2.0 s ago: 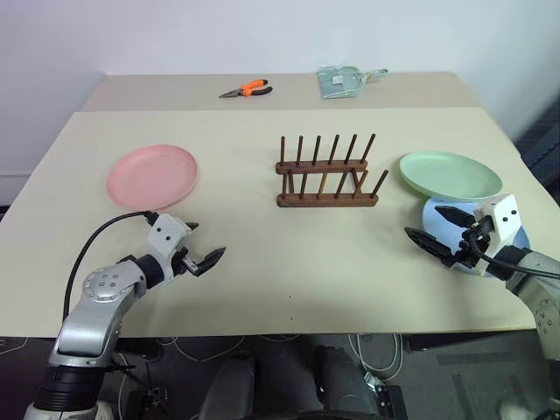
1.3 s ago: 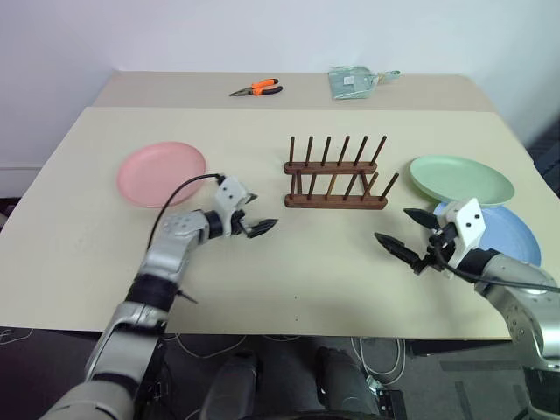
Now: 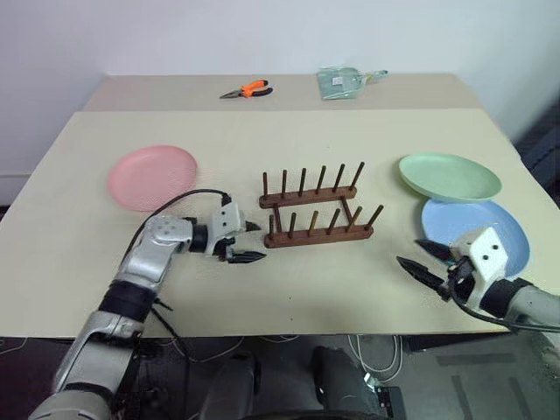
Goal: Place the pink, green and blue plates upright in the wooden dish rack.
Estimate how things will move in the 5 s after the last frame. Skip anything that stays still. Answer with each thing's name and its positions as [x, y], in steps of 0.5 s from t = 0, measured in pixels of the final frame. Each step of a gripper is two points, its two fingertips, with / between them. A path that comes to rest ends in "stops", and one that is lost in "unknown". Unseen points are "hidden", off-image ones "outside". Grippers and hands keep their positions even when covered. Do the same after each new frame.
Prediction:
wooden dish rack: [317, 211] [326, 211] [320, 182] [315, 180] [318, 180] stops
pink plate: [152, 178] [165, 175] [155, 179] [143, 179] [132, 170] [125, 165] [146, 149] [210, 112] [296, 92] [318, 85] [379, 72]
green plate: [450, 178] [461, 183] [449, 179] [442, 175] [446, 177] [448, 178] stops
blue plate: [475, 236] [486, 241] [475, 236] [468, 231] [471, 233] stops
left gripper: [262, 228]/[267, 255] [277, 254]/[280, 257] [251, 204]/[260, 209] [178, 185]/[211, 198] [136, 179]/[167, 176] [111, 184]/[120, 165] [137, 175]/[139, 164] [181, 146]/[177, 137] [247, 112]/[248, 107] [241, 112]/[252, 113] [218, 164]/[247, 183]
right gripper: [396, 256]/[415, 241] [351, 249]/[355, 246] [351, 219]/[361, 211] [322, 237]/[349, 210] [316, 242]/[340, 213] [312, 243]/[334, 214] [313, 234]/[336, 203] [310, 201]/[331, 178] [295, 136]/[300, 159] [315, 134]/[323, 142] [368, 108]/[386, 106]

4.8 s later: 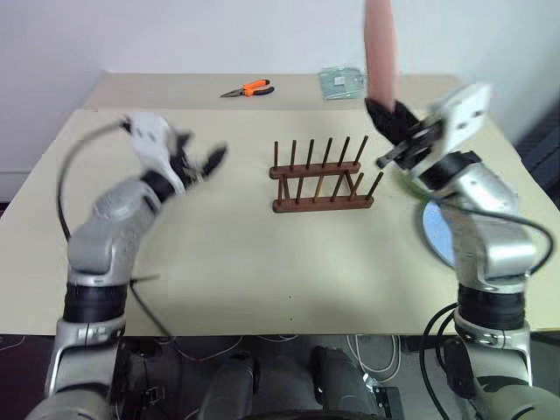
pink plate: [382, 48] [376, 108] [372, 135] [370, 143] [369, 149] [370, 149] [371, 149] [369, 149] [369, 149] [371, 149] [375, 151]
green plate: [452, 179] [448, 176] [448, 176] [448, 175] [450, 172] [483, 88] [420, 61] [351, 106] [329, 150] stops
left gripper: [191, 135]/[227, 146] [259, 207]/[277, 238] [264, 213]/[283, 244] [266, 218]/[283, 249] [267, 221]/[283, 253] [265, 221]/[281, 254] [249, 212]/[267, 242] [235, 207]/[255, 234] [237, 209]/[258, 236] [258, 221]/[275, 252] [285, 232]/[298, 269]
right gripper: [366, 99]/[385, 96] [371, 122]/[387, 121] [367, 125]/[388, 123] [405, 170]/[428, 149] [441, 204]/[461, 175] [468, 130]/[483, 127] [404, 92]/[423, 93] [342, 115]/[360, 115] [321, 129]/[341, 125] [369, 193]/[398, 183] [434, 249]/[444, 234]

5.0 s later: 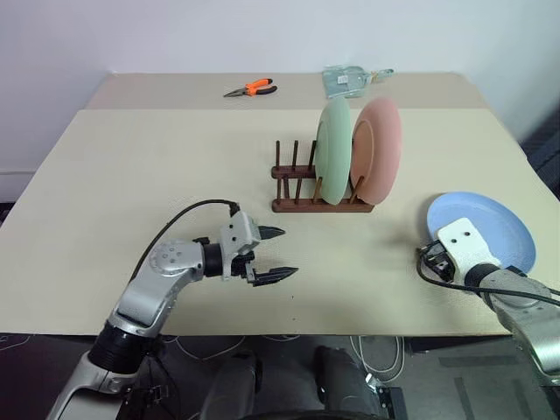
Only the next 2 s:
blue plate: [481, 236] [507, 140] [315, 44] [299, 97] [283, 150]
left gripper: [285, 232]/[298, 269] [285, 228]/[300, 264] [238, 204]/[260, 231] [233, 199]/[255, 227] [227, 195]/[251, 223]
right gripper: [434, 249]/[444, 234] [481, 168]/[487, 157] [315, 9]/[335, 12] [293, 42]/[315, 46] [271, 76]/[296, 80]

